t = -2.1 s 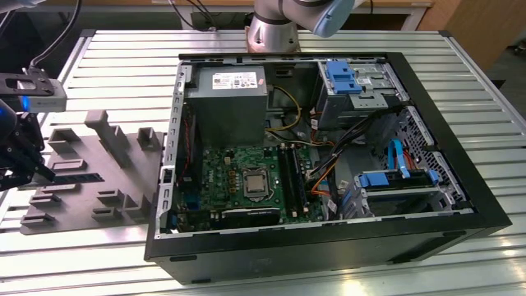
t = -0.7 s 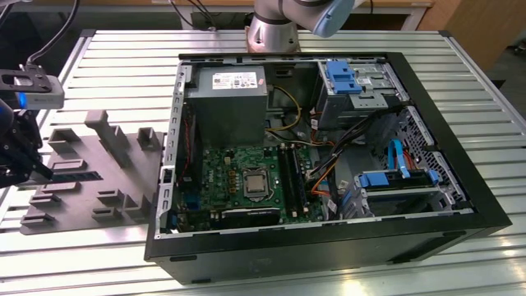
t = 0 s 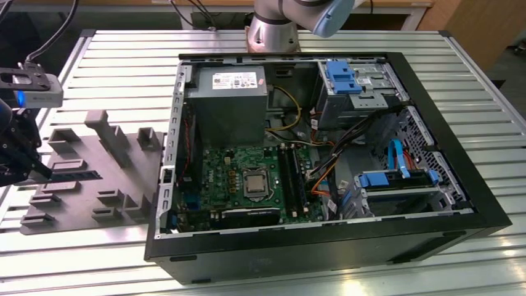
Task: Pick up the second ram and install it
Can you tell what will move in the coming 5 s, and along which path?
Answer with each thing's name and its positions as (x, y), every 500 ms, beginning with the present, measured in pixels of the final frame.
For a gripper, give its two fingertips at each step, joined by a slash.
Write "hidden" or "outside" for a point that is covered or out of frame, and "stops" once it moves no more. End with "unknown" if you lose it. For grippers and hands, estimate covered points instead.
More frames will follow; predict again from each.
RAM stick: (58, 177) (56, 176) (55, 175) (53, 174) (53, 173) (52, 172) (51, 172) stops
gripper: (43, 180)/(42, 181) (41, 179)/(41, 180) (40, 178)/(40, 179) (39, 177)/(38, 178) (38, 176)/(37, 177) (37, 176)/(37, 177) stops

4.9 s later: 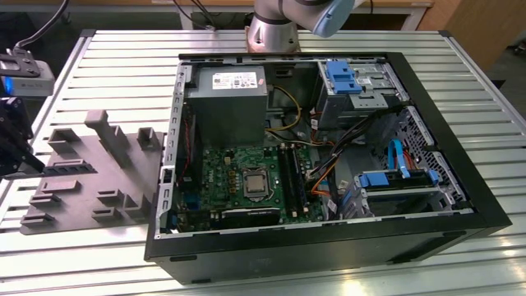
RAM stick: (48, 170) (47, 169) (46, 168) (45, 168) (40, 163) (36, 159) (34, 157) stops
gripper: (35, 174)/(34, 174) (33, 173)/(33, 174) (32, 172)/(32, 173) (31, 171)/(31, 172) (18, 161)/(18, 162) (17, 160)/(17, 161) (16, 160)/(16, 161) stops

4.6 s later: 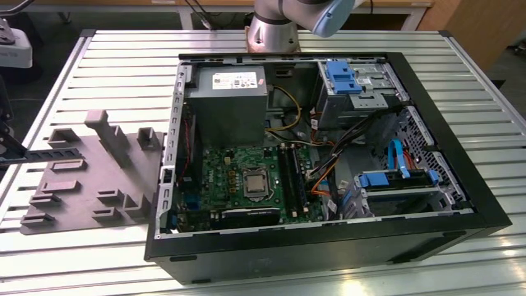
RAM stick: (32, 155) (31, 155) (30, 154) (29, 153) (28, 153) (27, 152) (26, 151) (25, 150) (24, 149) stops
gripper: (15, 158)/(14, 159) (13, 157)/(13, 158) (13, 157)/(12, 158) (12, 156)/(12, 157) (11, 155)/(11, 156) (10, 155)/(10, 155) (9, 153)/(9, 154) (8, 152)/(7, 153) (6, 151)/(6, 152) (4, 149)/(4, 150) (3, 148)/(2, 149)

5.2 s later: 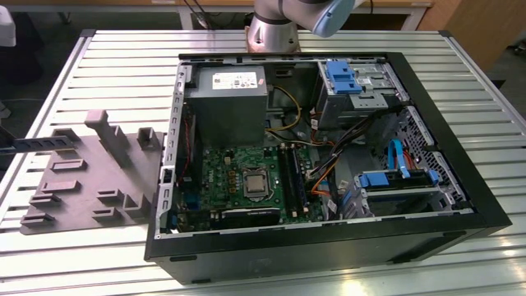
RAM stick: (21, 146) (21, 145) (19, 144) (18, 142) (17, 141) (16, 140) (15, 139) (14, 138) (13, 136) (11, 135) (10, 134)
gripper: (2, 148)/(2, 149) (1, 147)/(1, 148) (0, 146)/outside outside outside outside outside outside outside stops

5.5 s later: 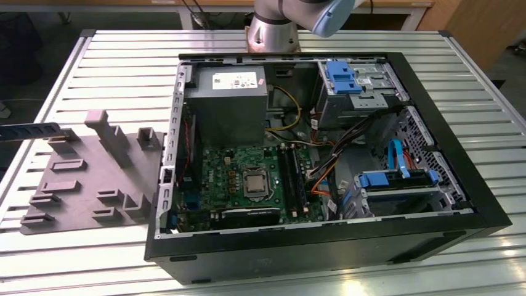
RAM stick: (8, 132) (6, 130) (2, 120) (2, 118) (3, 118) (5, 118) (7, 118) (9, 117) (12, 117) (14, 117) (22, 117)

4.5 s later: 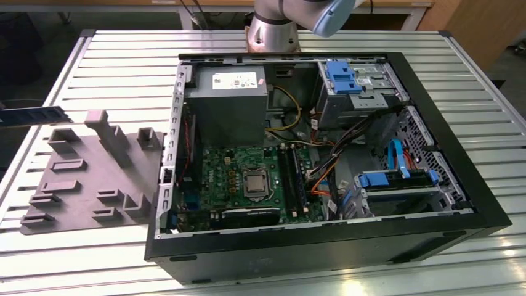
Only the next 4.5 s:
RAM stick: (14, 117) (22, 117) (26, 117) (28, 117) (29, 117) (31, 117) (33, 117) (34, 117) stops
gripper: outside outside (2, 119)/(1, 120) (3, 119)/(3, 120) (5, 119)/(4, 120) (6, 119)/(6, 120) (7, 118)/(7, 119) (9, 118)/(8, 119) (11, 118)/(10, 119) (13, 118)/(13, 119)

